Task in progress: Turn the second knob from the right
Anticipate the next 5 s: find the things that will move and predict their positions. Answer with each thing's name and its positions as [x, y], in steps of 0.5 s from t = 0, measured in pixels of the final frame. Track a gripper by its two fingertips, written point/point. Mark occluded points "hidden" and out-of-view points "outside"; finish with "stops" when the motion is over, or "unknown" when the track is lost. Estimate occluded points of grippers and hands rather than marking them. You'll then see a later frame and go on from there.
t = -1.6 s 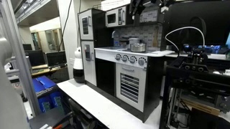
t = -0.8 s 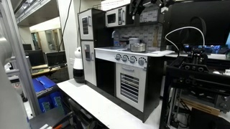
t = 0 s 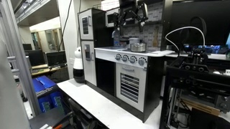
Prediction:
black two-finger gripper: [122, 35]/[141, 32] [121, 45]/[138, 39] [120, 55]/[134, 47] [122, 60]/[134, 51] [124, 62]/[135, 52] [124, 63]/[135, 53] [124, 63]/[135, 53] [122, 63]/[132, 54] [121, 65]/[130, 55] [123, 65]/[131, 55] [125, 66]/[131, 55]

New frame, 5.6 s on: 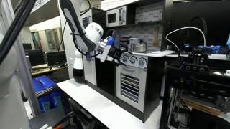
black two-finger gripper: [126, 65]/[132, 54] [127, 66]/[133, 55] [127, 67]/[133, 56] [129, 65]/[134, 57] [131, 63]/[134, 57] [132, 62]/[134, 58] [132, 62]/[134, 58] [131, 62]/[135, 59] [131, 61]/[137, 59] [131, 59]/[139, 58] [130, 57]/[142, 58]

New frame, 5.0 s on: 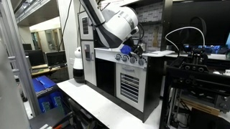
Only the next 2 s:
black two-finger gripper: [130, 57]/[142, 58] [119, 61]/[131, 61] [108, 66]/[120, 65] [101, 69]/[114, 71] [100, 68]/[112, 72]

